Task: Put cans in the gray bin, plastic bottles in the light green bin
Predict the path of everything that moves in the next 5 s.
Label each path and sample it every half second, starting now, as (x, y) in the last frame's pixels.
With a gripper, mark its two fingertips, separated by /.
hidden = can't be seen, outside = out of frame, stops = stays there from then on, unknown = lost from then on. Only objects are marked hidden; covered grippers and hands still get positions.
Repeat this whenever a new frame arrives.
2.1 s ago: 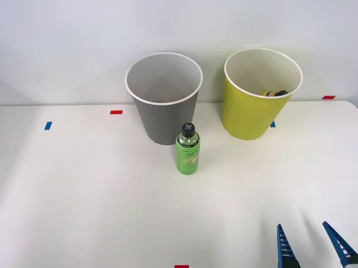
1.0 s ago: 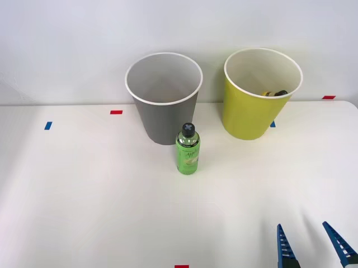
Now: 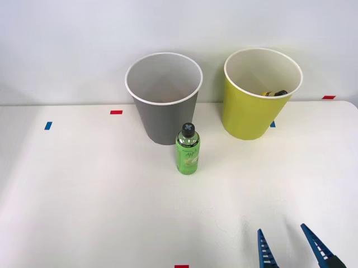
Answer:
green-label plastic bottle: (188, 150) (188, 150) (188, 150) (188, 150) (188, 150) (188, 150) (188, 150) (188, 150) (188, 150) (191, 149) (201, 151)
robot's right gripper: (262, 232)/(302, 228) (237, 221)/(277, 207) (211, 204)/(247, 185) (198, 183)/(231, 164) (182, 167)/(214, 149) (171, 158)/(202, 142) (165, 152)/(195, 136) (164, 146)/(195, 131) (168, 146)/(195, 132) (181, 140)/(187, 137) (189, 140)/(195, 137)

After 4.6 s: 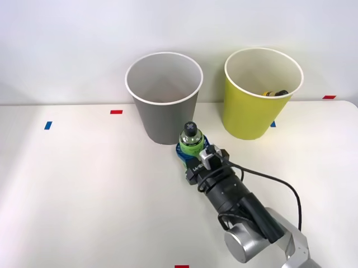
green-label plastic bottle: (191, 149) (203, 152) (224, 135) (246, 114) (259, 48) (271, 15) (282, 15) (283, 20) (265, 44) (244, 85) (244, 85)
robot's right gripper: (183, 139)/(189, 136) (193, 141)/(200, 138) (215, 137)/(222, 134) (232, 99)/(239, 97) (247, 31)/(255, 30) outside (275, 8)/(283, 7) (272, 12)/(279, 11) (261, 13)/(286, 11) (249, 11)/(287, 12) (257, 8)/(296, 11)

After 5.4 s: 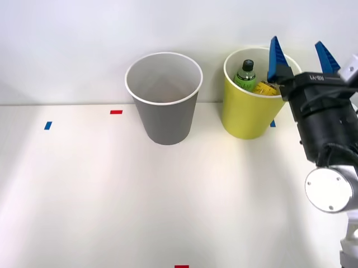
robot's right gripper: (278, 42)/(319, 47) (284, 108)/(324, 115) (281, 142)/(323, 144) (280, 166)/(321, 169) (264, 205)/(302, 206) (261, 235)/(301, 233) (262, 245)/(305, 243) (268, 258)/(312, 258) (267, 261)/(310, 259) stops

